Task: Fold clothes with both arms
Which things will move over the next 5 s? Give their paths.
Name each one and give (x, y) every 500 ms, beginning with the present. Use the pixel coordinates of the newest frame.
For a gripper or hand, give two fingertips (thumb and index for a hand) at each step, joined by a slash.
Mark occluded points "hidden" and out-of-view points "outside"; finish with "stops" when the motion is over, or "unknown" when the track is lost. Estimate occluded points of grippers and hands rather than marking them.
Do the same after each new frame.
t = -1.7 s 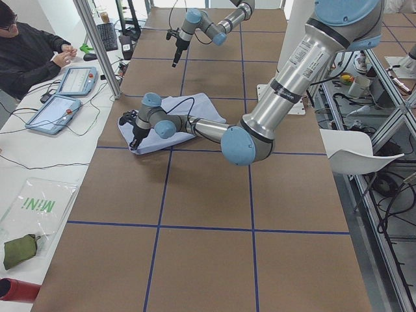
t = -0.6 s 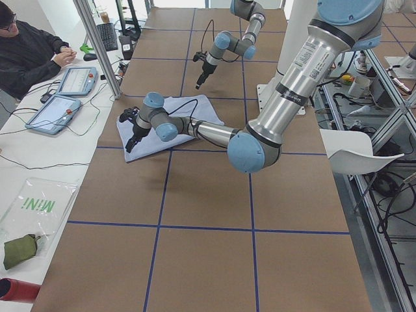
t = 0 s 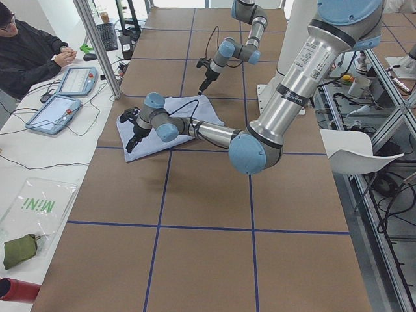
light blue shirt: (168, 125) (168, 125) (168, 125) (168, 125) (168, 125) (168, 125) (168, 125) (168, 125) (168, 125) (168, 125) (175, 120)
hand on the right: (72, 50)/(76, 53) (76, 48)/(80, 50) (77, 47)/(81, 49) (77, 47)/(82, 48) (78, 46)/(82, 47) (78, 45)/(83, 46) (78, 45)/(82, 47) (77, 46)/(81, 47) (77, 46)/(81, 47) (77, 45)/(81, 46) (77, 42)/(81, 44)
robot's left gripper: (131, 153)/(140, 143) (131, 153)/(141, 143) (131, 153)/(141, 143) (131, 153)/(141, 143) (131, 152)/(141, 142) (131, 152)/(141, 142) (131, 152)/(141, 142) (131, 152)/(141, 142) (131, 152)/(141, 142) (131, 152)/(141, 142) (138, 143)/(147, 132)
robot's right gripper: (200, 96)/(204, 91) (199, 98)/(203, 93) (199, 100)/(203, 95) (200, 100)/(201, 99) (201, 99)/(201, 99) (200, 101)/(202, 96) (200, 101)/(204, 94) (200, 101)/(203, 96) (201, 101)/(203, 97) (202, 98)/(202, 98) (206, 87)/(206, 87)

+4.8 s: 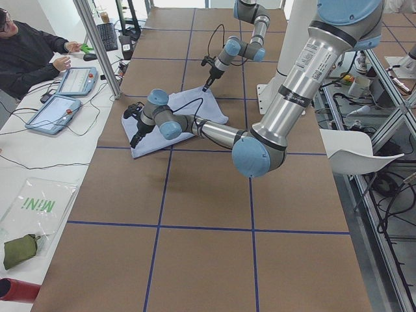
light blue shirt: (174, 121) (178, 117) (182, 113) (183, 112) (183, 112) (183, 112) (183, 112) (190, 108) (207, 99) (213, 95) (209, 99)
hand on the right: (78, 44)/(83, 45) (74, 37)/(78, 40) (70, 30)/(74, 34) (68, 29)/(73, 33) (66, 29)/(71, 33) (66, 29)/(71, 33) (66, 29)/(71, 34) (65, 30)/(70, 35) (64, 32)/(69, 37) (64, 32)/(69, 37) (63, 36)/(68, 41)
robot's left gripper: (133, 148)/(143, 138) (164, 129)/(170, 116) (216, 118)/(214, 103) (236, 117)/(231, 105) (237, 115)/(233, 107) (237, 116)/(234, 109) (236, 110)/(236, 110) (240, 90)/(240, 90) (249, 73)/(249, 73) (244, 73)/(244, 73) (222, 82)/(222, 82)
robot's right gripper: (203, 92)/(203, 92) (211, 82)/(211, 81) (213, 81)/(213, 81) (213, 81)/(213, 81) (213, 81)/(213, 81) (213, 81)/(213, 81) (212, 81)/(213, 81) (221, 70)/(221, 70) (237, 58)/(237, 58) (232, 60)/(232, 59) (211, 65)/(212, 64)

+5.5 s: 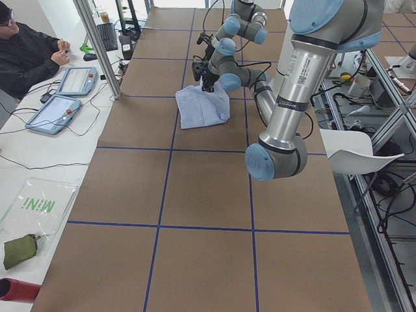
hand on the right: (62, 41)/(67, 45) (68, 40)/(72, 44) (73, 39)/(77, 43) (73, 41)/(76, 45) (72, 43)/(76, 47) (71, 45)/(74, 48) (69, 46)/(72, 50) (67, 47)/(69, 52) (68, 45)/(70, 50) (70, 44)/(73, 49) (73, 43)/(77, 48)
robot's left gripper: (197, 95)/(197, 94) (181, 111)/(181, 111) (179, 118)/(178, 118) (177, 119)/(179, 108) (170, 134)/(178, 121) (155, 167)/(170, 154) (167, 200)/(181, 183) (176, 228)/(188, 206) (194, 238)/(202, 214) (200, 245)/(207, 220) (198, 239)/(202, 214)
robot's right gripper: (194, 74)/(194, 73) (181, 85)/(181, 84) (180, 89)/(180, 88) (175, 86)/(178, 77) (182, 53)/(182, 44) (194, 19)/(190, 11) (213, 6)/outside (221, 7)/(218, 1) (223, 5)/outside stops

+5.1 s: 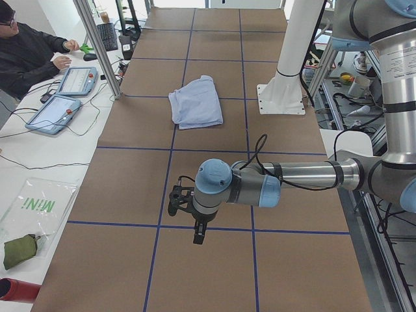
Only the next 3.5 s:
robot's left gripper: (197, 236)/(201, 211) (195, 227)/(200, 203) (196, 227)/(202, 203) (197, 227)/(202, 204) (202, 232)/(206, 208) (206, 237)/(210, 212) (210, 239)/(213, 215) (210, 239)/(214, 215)

